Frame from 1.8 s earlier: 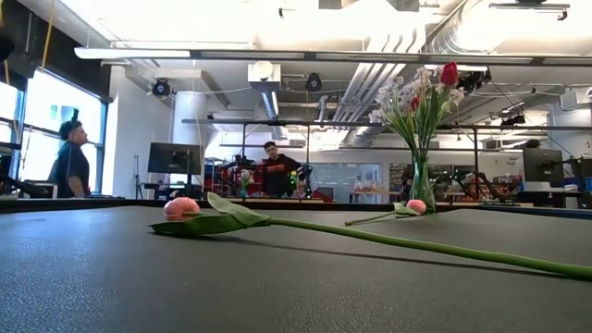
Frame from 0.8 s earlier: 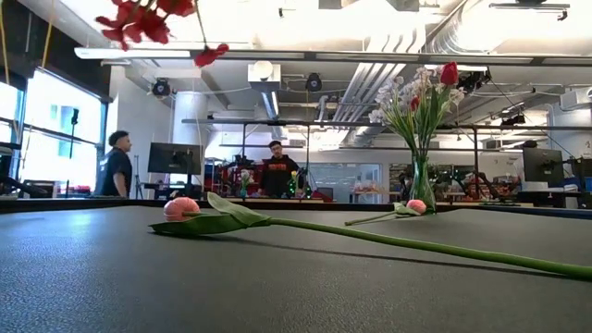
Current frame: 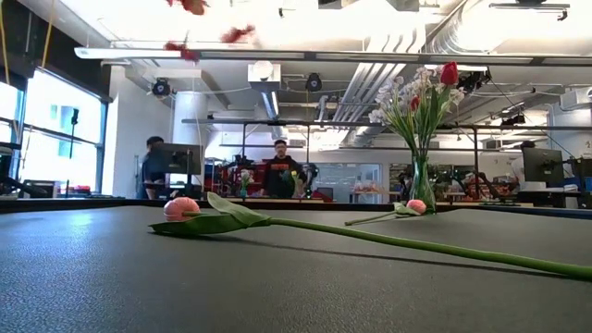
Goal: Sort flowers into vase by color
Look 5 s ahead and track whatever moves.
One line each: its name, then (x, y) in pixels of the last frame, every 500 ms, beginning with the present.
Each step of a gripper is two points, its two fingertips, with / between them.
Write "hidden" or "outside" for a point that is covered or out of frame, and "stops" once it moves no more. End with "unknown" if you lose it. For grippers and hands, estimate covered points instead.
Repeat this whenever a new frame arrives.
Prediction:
red flower stem: (202, 9) hidden hidden hidden hidden hidden hidden hidden (523, 15) (528, 73) (519, 21)

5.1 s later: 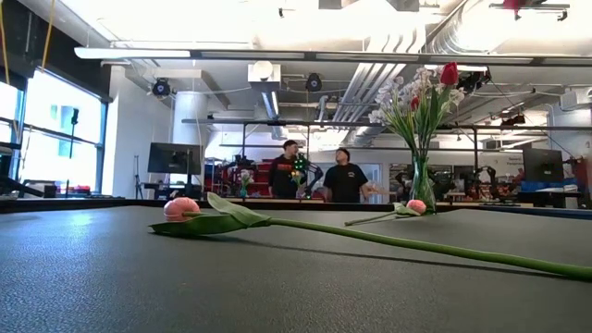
left gripper: outside outside outside outside outside outside outside outside (492, 1)/(494, 0) (508, 1)/(511, 0) (508, 2)/(514, 0)

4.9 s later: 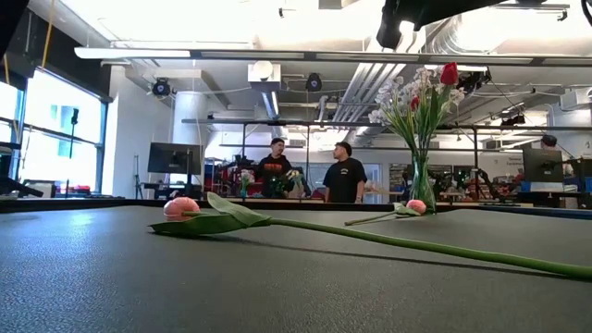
red flower stem: hidden hidden (449, 205) (449, 207) (449, 207) (449, 207) (455, 208) (451, 198) (443, 54) (499, 19) (508, 16)
purple glass vase with red flowers: hidden hidden (550, 205) (547, 210) (546, 211) (546, 211) (551, 211) (544, 194) (526, 145) (521, 138) (528, 137)
left gripper: (507, 1)/(511, 0) (513, 5)/(527, 0) (519, 9)/(544, 1) (415, 28)/(438, 2) (305, 31)/(313, 3) (265, 37)/(267, 8) (250, 43)/(249, 17) (249, 49)/(245, 25) (252, 54)/(250, 31) (254, 58)/(255, 35) (272, 68)/(278, 46)
right gripper: outside outside outside outside outside (570, 237)/(566, 226) (567, 235)/(570, 224) (550, 213)/(558, 204) (498, 117)/(510, 109) (518, 93)/(525, 84) outside

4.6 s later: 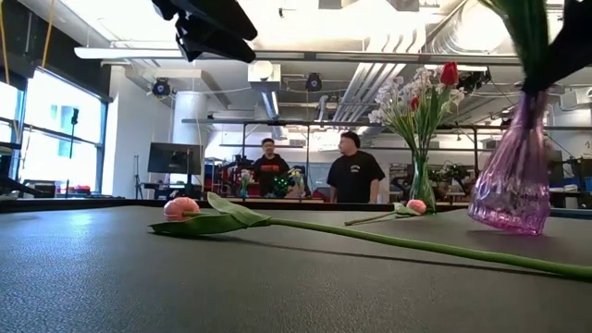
red flower stem: (513, 19) (506, 16) (499, 13) stops
purple glass vase with red flowers: (521, 139) (530, 137) (540, 135) (546, 134) stops
pink tulip: (395, 213) (395, 213) (395, 213) (395, 213) (395, 213) (397, 213) (400, 213) (388, 135) (398, 4) hidden hidden
left gripper: (254, 59)/(256, 36) (276, 70)/(283, 49) (298, 81)/(310, 61) (329, 116)/(345, 101) (375, 188)/(395, 181) (377, 204)/(389, 198) (379, 220)/(384, 216) (361, 133)/(365, 130) outside outside outside

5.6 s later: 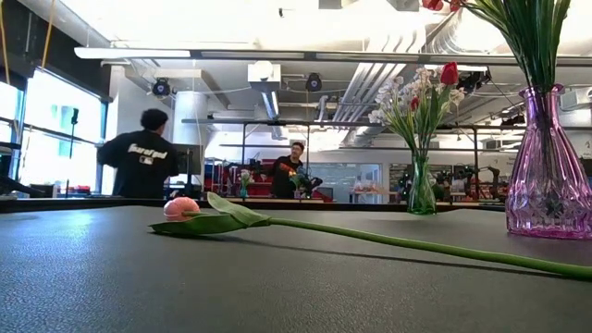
red flower stem: (495, 11) (495, 11) (495, 11) (495, 11) (495, 11) (495, 11) (494, 12) (492, 16) (490, 20) (487, 25) (485, 28)
left gripper: outside outside outside outside (460, 16)/(464, 9) (455, 23)/(466, 7) (453, 27)/(468, 6) (454, 25)/(469, 5) (456, 21)/(469, 3) (463, 10)/(471, 1) (466, 5)/(474, 0)

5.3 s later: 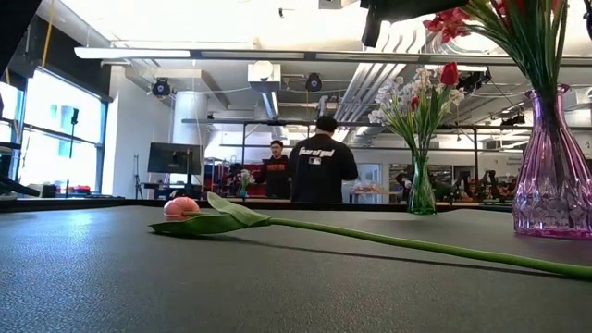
pink tulip: (561, 42) (565, 42) (566, 42) (574, 42) stops
left gripper: (468, 3)/(475, 0) outside (468, 6)/(472, 0) (362, 43)/(364, 17) (308, 141)/(317, 126) (253, 239)/(271, 235) outside outside outside outside outside

